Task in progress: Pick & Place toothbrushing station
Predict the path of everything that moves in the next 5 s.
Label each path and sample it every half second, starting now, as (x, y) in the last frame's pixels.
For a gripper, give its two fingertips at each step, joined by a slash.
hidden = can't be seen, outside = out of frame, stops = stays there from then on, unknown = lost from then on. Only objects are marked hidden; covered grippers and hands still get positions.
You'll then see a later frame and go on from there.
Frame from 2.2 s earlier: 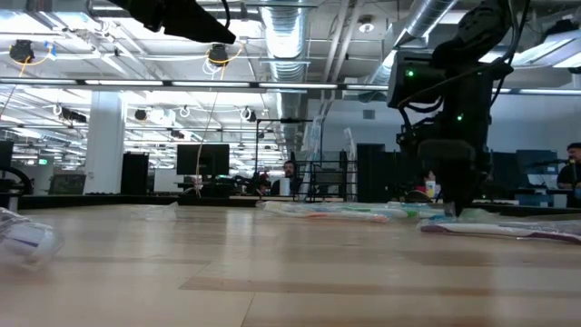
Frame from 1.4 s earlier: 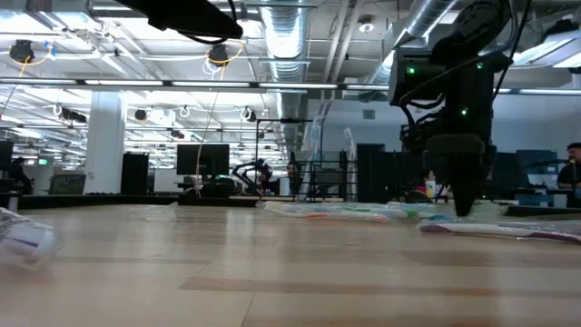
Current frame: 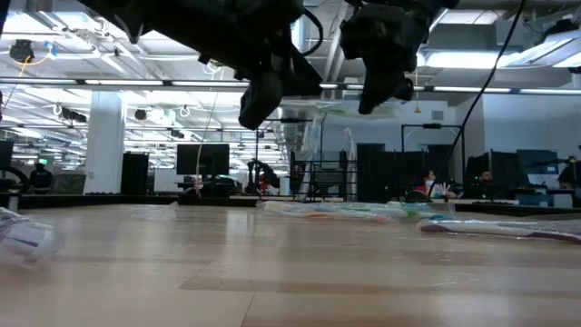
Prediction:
green toothbrush in clear wrapper: (338, 109) (322, 100) (317, 98) (312, 97) (309, 96) (303, 104) (298, 119) (280, 110) (239, 66) (216, 38) (216, 35)
robot's left gripper: (319, 81)/(320, 89) (326, 79)/(325, 98) (327, 85)/(326, 102) (325, 95)/(325, 97) (322, 99)/(322, 101) (317, 106)/(318, 107) (319, 118)/(319, 119) (303, 115)/(304, 116) (260, 39)/(260, 38) (241, 2)/(241, 0) outside
robot's right gripper: (363, 115)/(363, 115) (347, 103)/(347, 103) (338, 95)/(338, 95) (336, 93)/(336, 93) (333, 87)/(333, 90) (325, 60)/(326, 70) (328, 54)/(328, 64) (332, 50)/(331, 60) (293, 19)/(294, 29) (259, 29)/(261, 37) (247, 14)/(250, 23)

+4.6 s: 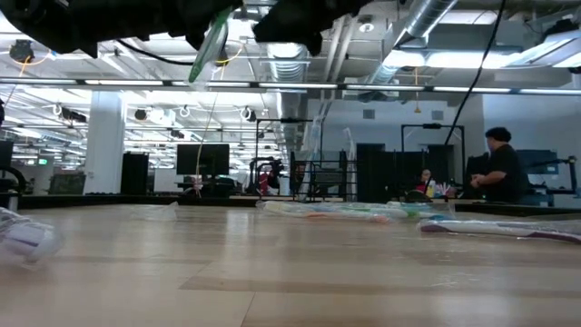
green toothbrush in clear wrapper: (216, 35) (216, 35) (216, 35) (216, 35) (218, 35) (221, 35) (223, 35) (251, 44) (285, 56) (333, 84) (353, 106)
robot's left gripper: outside outside outside outside outside outside (243, 3)/outside (244, 7)/(242, 3) stops
robot's right gripper: (256, 32)/(258, 40) (246, 11)/(248, 19) outside outside outside outside outside (256, 8)/(256, 8) (286, 26)/(286, 26) (336, 58)/(336, 58) (351, 86)/(351, 86)

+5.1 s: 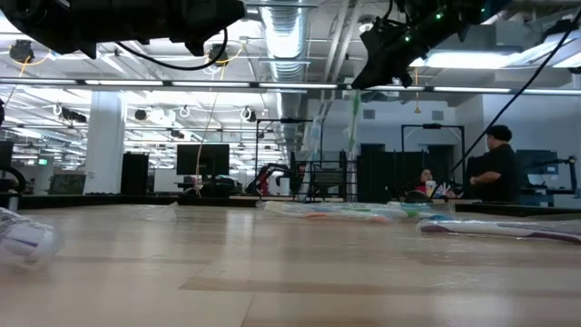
green toothbrush in clear wrapper: (356, 111) (362, 116) (365, 123) (363, 126) (356, 148) (353, 162) stops
robot's right gripper: (353, 88)/(353, 88) (357, 93)/(358, 93) (359, 102)/(359, 102) (358, 105)/(359, 105) (350, 131)/(350, 132) (343, 142)/(345, 143) (342, 142)/(344, 143) (341, 141)/(346, 144) (338, 135)/(345, 139) (337, 129)/(344, 133) (335, 117)/(342, 121)

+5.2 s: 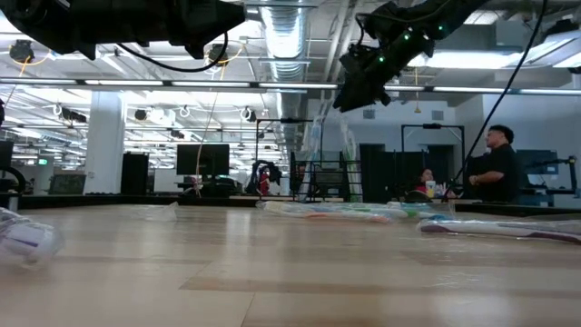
robot's right gripper: (333, 105)/(339, 109) (332, 98)/(337, 102) (348, 110)/(352, 115) (373, 135)/(375, 139) (378, 175)/(380, 175) (363, 180)/(365, 180) (356, 196)/(358, 195) (355, 196)/(357, 194) (354, 203)/(356, 201) (354, 213)/(356, 211) (355, 212)/(355, 212)

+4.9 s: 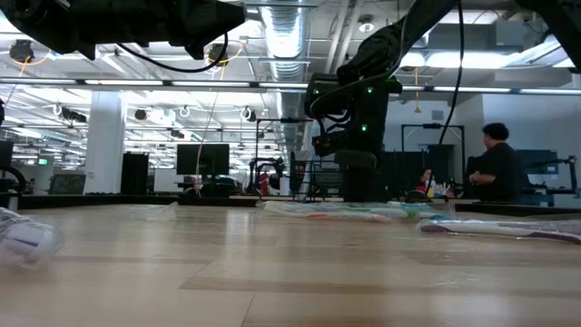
gray toothbrush in clear wrapper: (343, 206) (343, 206) (333, 191) (302, 156) (272, 126) (248, 101) (236, 84) (230, 77) stops
robot's left gripper: (244, 17)/(243, 13) (244, 17)/(243, 13) (244, 17)/(243, 13) (244, 16)/(243, 12) (233, 21)/(233, 24) (230, 54)/(229, 61) (241, 72)/(239, 89) (241, 74)/(239, 91) (240, 78)/(238, 88) (242, 74)/(241, 83) (242, 78)/(242, 79)
robot's right gripper: (354, 212)/(355, 212) (357, 211)/(357, 211) (360, 200)/(360, 200) (317, 154)/(317, 154) (293, 128)/(293, 128) (262, 100)/(262, 100) (254, 89)/(254, 89) (245, 78)/(245, 78) (243, 72)/(243, 72) (241, 65)/(241, 65) (238, 59)/(238, 59)

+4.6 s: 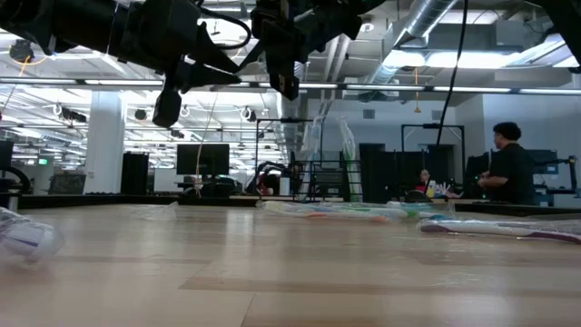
gray toothbrush in clear wrapper: (231, 74) (233, 77) (234, 80) (237, 81) (240, 72) (244, 63) (253, 59) (284, 72) (304, 93) (304, 112) (303, 118)
robot's left gripper: (242, 75)/(241, 81) (241, 78)/(241, 79) (242, 80)/(241, 81) (238, 86)/(238, 86) (237, 71)/(237, 72) (230, 40)/(230, 40) (252, 32)/(252, 32) (285, 51)/(285, 51) (304, 78)/(304, 78) (301, 101)/(301, 101) (300, 104)/(300, 104)
robot's right gripper: (240, 63)/(240, 63) (237, 59)/(237, 59) (245, 65)/(245, 67) (268, 54)/(268, 66) (294, 57)/(295, 65) (345, 21)/(345, 30) (385, 52)/(385, 59) (393, 87)/(393, 92) (395, 98)/(395, 102) stops

